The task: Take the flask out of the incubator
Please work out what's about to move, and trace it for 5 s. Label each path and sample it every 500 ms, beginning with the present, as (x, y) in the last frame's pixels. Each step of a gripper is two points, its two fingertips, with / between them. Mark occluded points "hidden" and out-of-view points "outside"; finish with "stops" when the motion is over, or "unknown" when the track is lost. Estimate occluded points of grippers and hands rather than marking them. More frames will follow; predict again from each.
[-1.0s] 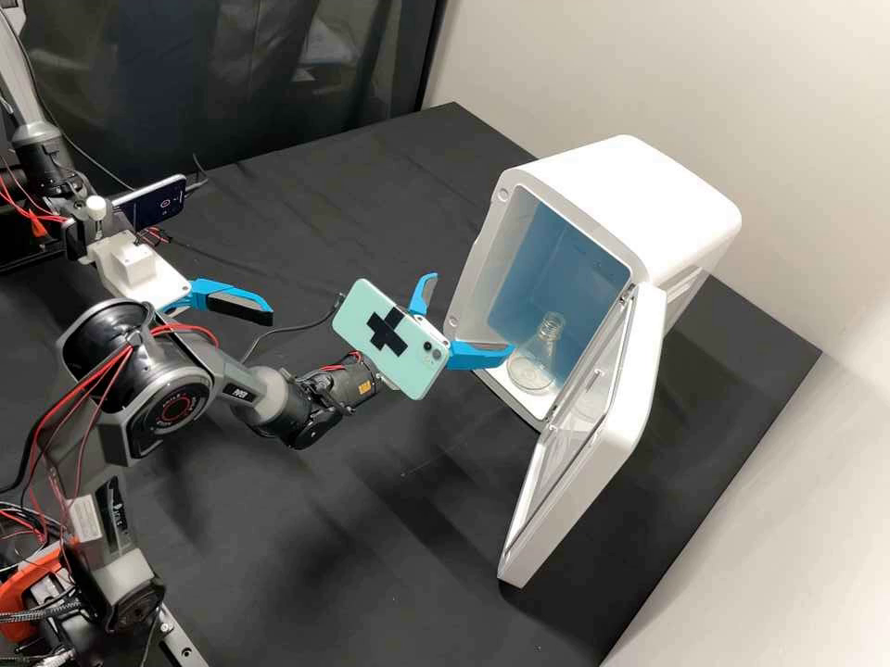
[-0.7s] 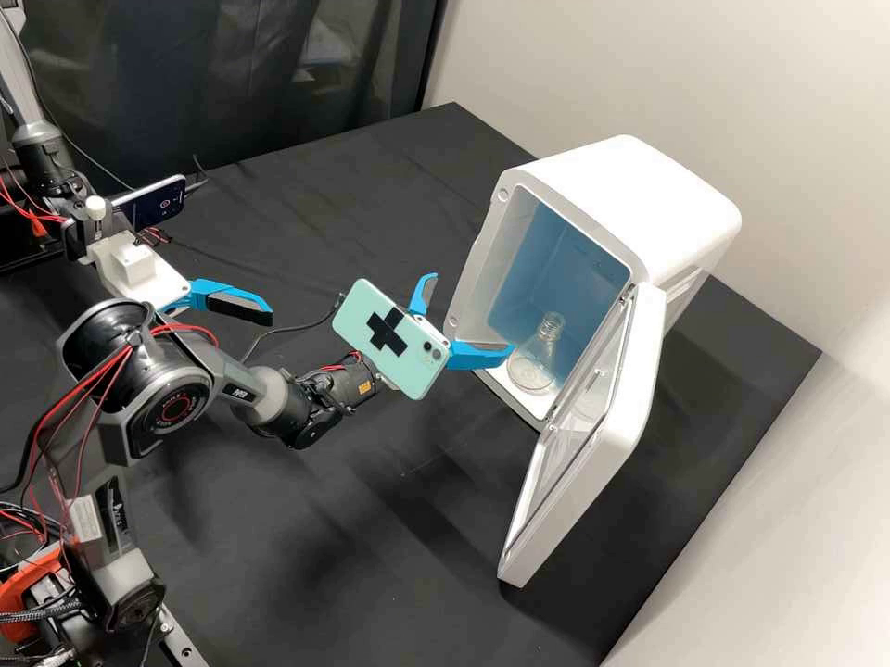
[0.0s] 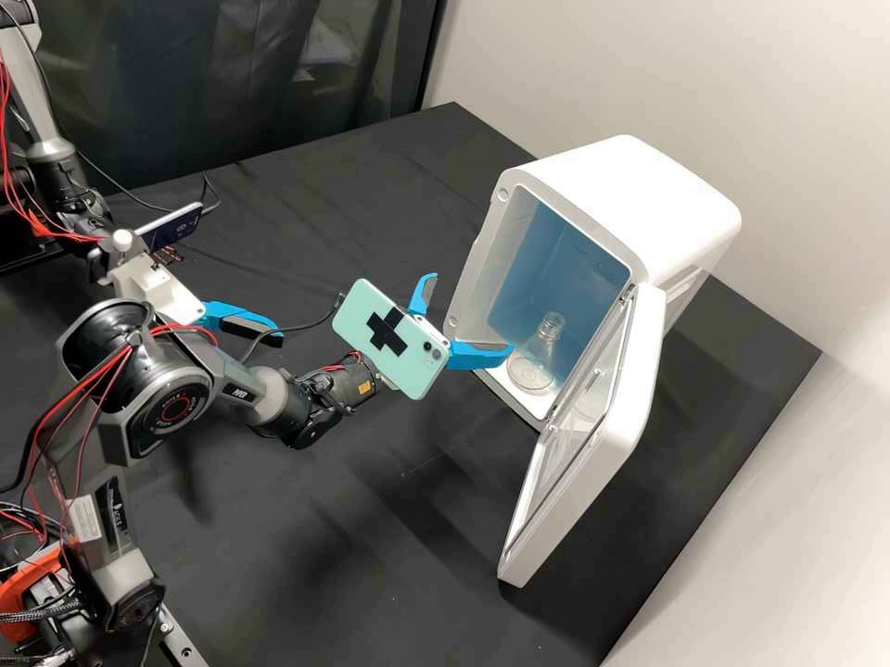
robot's left gripper: (168, 388)/(271, 325) (232, 367)/(305, 304) (265, 344)/(321, 284) stops
robot's right gripper: (505, 353)/(440, 289) (505, 353)/(440, 289) (505, 353)/(440, 289) (505, 353)/(440, 289) (507, 355)/(443, 289) (534, 382)/(480, 317) (540, 370)/(486, 314) (550, 373)/(500, 318) (562, 370)/(512, 319) (576, 364)/(528, 314) (577, 355)/(528, 310)

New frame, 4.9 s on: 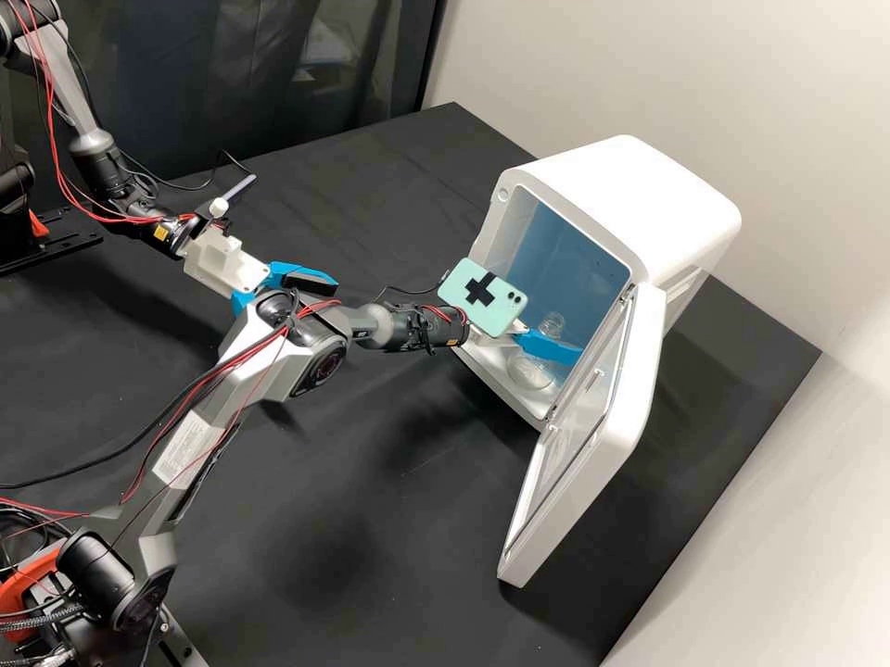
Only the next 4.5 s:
clear glass conical flask: (537, 354) (537, 354) (537, 354) (539, 352) (540, 350) (539, 349) (538, 349) (537, 350) (522, 355) (491, 365)
robot's right gripper: (577, 353)/(528, 307) (579, 360)/(532, 315) (578, 368)/(530, 324) (576, 366)/(537, 329) (573, 359)/(543, 331) (572, 363)/(543, 333) (573, 365)/(544, 335) (572, 367)/(544, 336) (562, 369)/(533, 338) (523, 374)/(491, 341)

